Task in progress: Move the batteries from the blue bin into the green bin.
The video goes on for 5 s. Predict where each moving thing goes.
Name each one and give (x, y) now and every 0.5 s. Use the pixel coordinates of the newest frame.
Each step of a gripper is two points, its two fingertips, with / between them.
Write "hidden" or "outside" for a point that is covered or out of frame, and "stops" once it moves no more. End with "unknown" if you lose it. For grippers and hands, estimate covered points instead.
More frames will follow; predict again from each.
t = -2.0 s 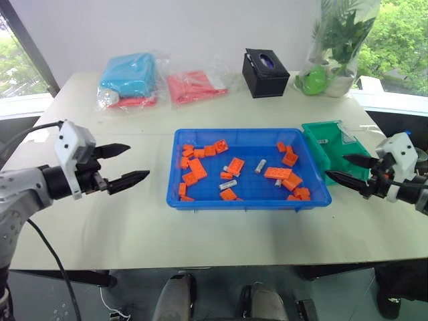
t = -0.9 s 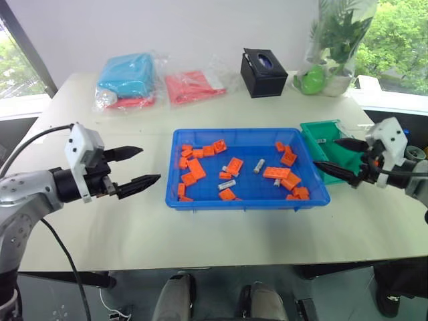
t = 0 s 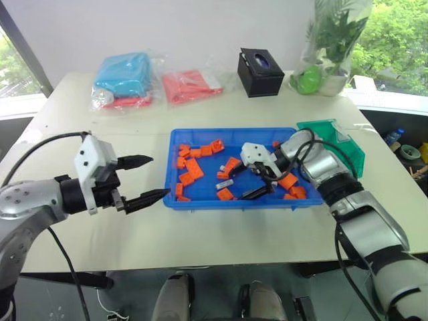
grey battery: (225, 184) (217, 182) (216, 182) (215, 182) (215, 182) (215, 181) (237, 168) (294, 137) (315, 128) hidden hidden
grey battery: (228, 171) (222, 170) stops
grey battery: (275, 179) (269, 177) stops
long orange brick: (232, 165) (225, 163) (223, 161) (221, 160) stops
small orange brick: (223, 175) (217, 175) (215, 174) (213, 173) stops
square orange brick: (225, 195) (219, 194) (217, 193) stops
small orange brick: (235, 199) hidden hidden (226, 195) stops
large orange brick: (288, 180) (280, 177) stops
square orange brick: (217, 146) (211, 145) stops
left gripper: (153, 159)/(171, 190) (150, 160)/(169, 191) (151, 153)/(171, 184) (154, 149)/(173, 180) (157, 148)/(175, 178) (157, 146)/(175, 176) (160, 149)/(177, 180) (167, 156)/(181, 189) (171, 156)/(183, 190) stops
right gripper: (228, 175)/(237, 199) (222, 177)/(233, 198) (218, 172)/(225, 195) (217, 166)/(221, 188) (218, 167)/(220, 184) (220, 173)/(221, 185) (243, 166)/(243, 172) (298, 140)/(297, 144) (304, 138)/(302, 143) (268, 150)/(264, 159) (231, 162)/(226, 175)

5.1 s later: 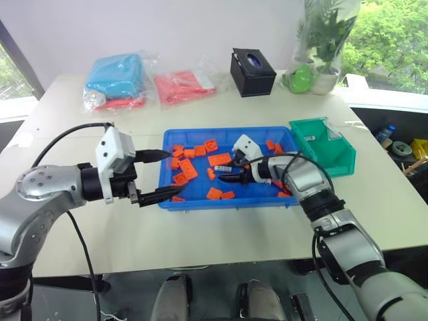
grey battery: (223, 169) (260, 137) (316, 134) hidden hidden (318, 148) (317, 147) (318, 148) (318, 148) (318, 147) hidden
grey battery: hidden (253, 165) (250, 164) (251, 164) (251, 165) (248, 166) (246, 167) (244, 167) (252, 160) (310, 127) hidden
left gripper: (172, 154)/(185, 187) (176, 154)/(189, 188) (190, 157)/(201, 191) (193, 157)/(204, 191) (193, 157)/(205, 191) (192, 154)/(205, 188) (193, 148)/(206, 182) (194, 147)/(206, 181) (193, 147)/(205, 181) (195, 148)/(207, 182) (197, 148)/(208, 182)
right gripper: (224, 165)/(218, 178) (261, 137)/(259, 142) (318, 126)/(311, 132) (281, 139)/(273, 144) (248, 151)/(242, 153) (244, 157)/(238, 159) (249, 152)/(243, 155) (243, 162)/(238, 164) (252, 159)/(248, 161) (302, 130)/(300, 135) (286, 142)/(284, 156)

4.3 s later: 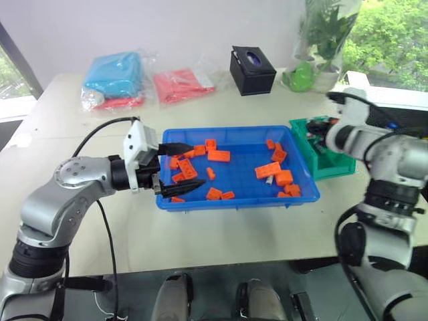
grey battery: (310, 127) hidden hidden hidden (325, 161) (324, 161) (324, 161) (323, 161) (323, 161) stops
grey battery: (270, 177) (271, 177) (271, 177) (272, 177) (272, 177) (271, 177) (272, 176) (271, 176) (263, 175) (313, 136) (327, 155)
long orange brick: (268, 170) (268, 170) (269, 170) (261, 170) (228, 166) (213, 165) stops
large orange brick: (284, 177) (284, 177) (285, 177) (285, 177) (285, 177) (285, 176) (286, 175) (285, 172) (284, 170) stops
left gripper: (194, 148)/(206, 181) (196, 148)/(208, 182) (198, 148)/(209, 183) (199, 148)/(210, 183) (199, 144)/(210, 179) (199, 145)/(210, 179) (199, 144)/(210, 178) (199, 143)/(210, 178) (199, 144)/(210, 178) (197, 145)/(208, 180) (178, 142)/(189, 175)
right gripper: (309, 124)/(306, 126) (293, 137)/(290, 147) (277, 150)/(274, 169) (261, 157)/(258, 178) (232, 158)/(225, 174) (250, 165)/(233, 174) (275, 173)/(253, 178) (275, 174)/(254, 178) (265, 175)/(257, 178) (313, 139)/(309, 142) (339, 125)/(324, 140)

